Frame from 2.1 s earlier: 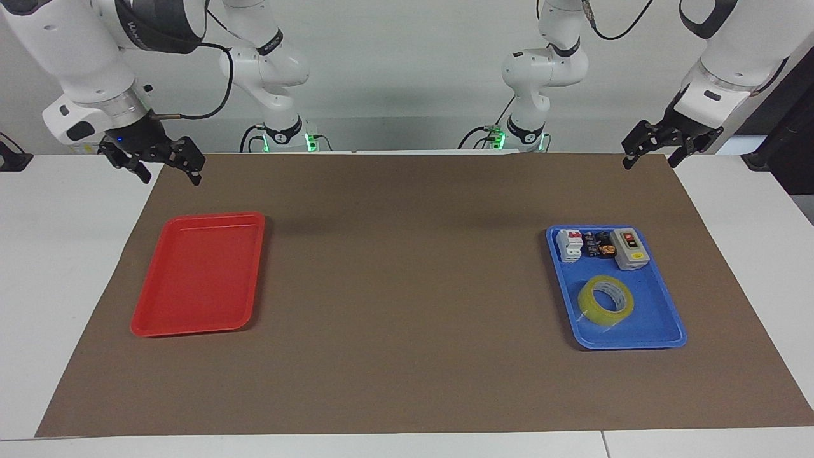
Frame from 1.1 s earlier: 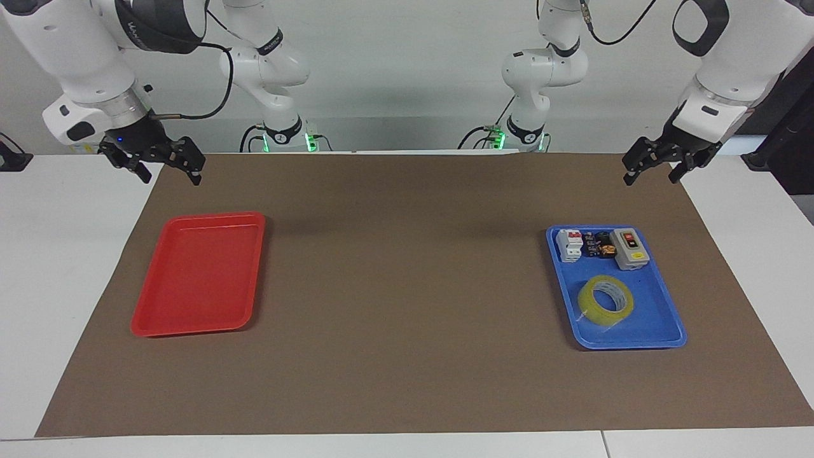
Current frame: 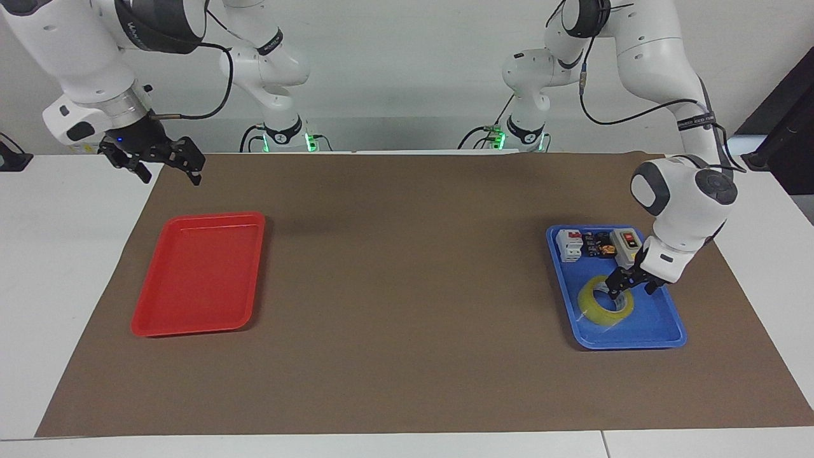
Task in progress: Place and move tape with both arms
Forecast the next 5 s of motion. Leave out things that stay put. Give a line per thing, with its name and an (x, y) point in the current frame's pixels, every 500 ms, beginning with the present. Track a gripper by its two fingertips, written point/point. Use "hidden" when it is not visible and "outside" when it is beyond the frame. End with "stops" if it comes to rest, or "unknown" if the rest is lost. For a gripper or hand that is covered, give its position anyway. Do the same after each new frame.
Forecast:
yellow tape roll: (605, 300) (605, 300) (607, 296) (585, 283) (502, 266) (427, 258) (400, 264) stops
robot's left gripper: (615, 296)/(649, 291) (609, 298)/(640, 293) (617, 298)/(626, 297) (622, 276)/(630, 275) (505, 264)/(513, 262) (429, 254)/(437, 252) (413, 264)/(420, 262) (402, 264)/(432, 257) (483, 262)/(519, 253) (575, 243)/(612, 236) (626, 194)/(665, 188)
robot's right gripper: (149, 179)/(196, 181) (149, 179)/(196, 181) (149, 179)/(196, 181) (150, 179)/(196, 181) (147, 179)/(194, 181) (147, 179)/(193, 181) (147, 179)/(193, 181) (150, 180)/(196, 182) (208, 194)/(254, 192) (301, 245)/(342, 242) (351, 265)/(388, 263)

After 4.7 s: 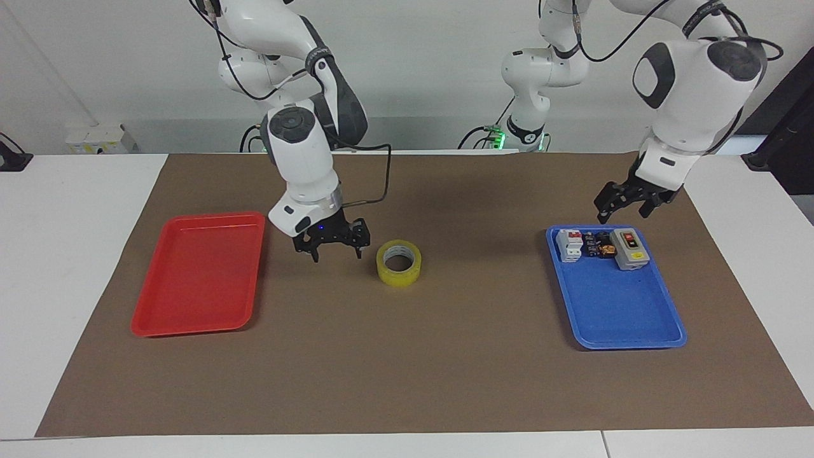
yellow tape roll: (399, 262) (399, 262) (399, 262) (397, 262) (378, 264) (271, 259) (203, 262) (204, 269) stops
robot's left gripper: (605, 220)/(644, 214) (631, 182)/(671, 176) (627, 184)/(667, 180) (630, 185)/(670, 181) stops
robot's right gripper: (319, 259)/(358, 256) (359, 266)/(395, 264) (356, 268)/(390, 266) (366, 266)/(386, 265) (362, 266)/(370, 266) (229, 260)/(238, 259) (170, 264)/(179, 263) (183, 274)/(192, 274) (182, 273)/(190, 272) (168, 269)/(196, 266) (138, 222)/(184, 216)

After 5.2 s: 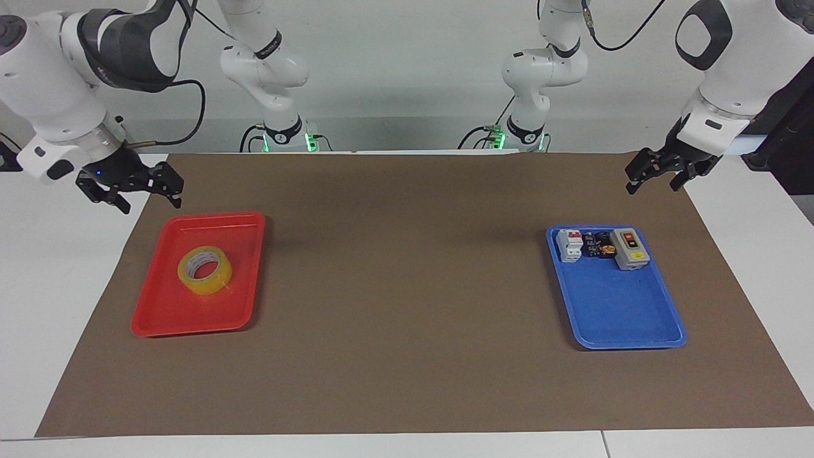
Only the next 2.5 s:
robot's right gripper: (129, 210)/(177, 205) (125, 184)/(173, 180) (132, 174)/(180, 170) stops

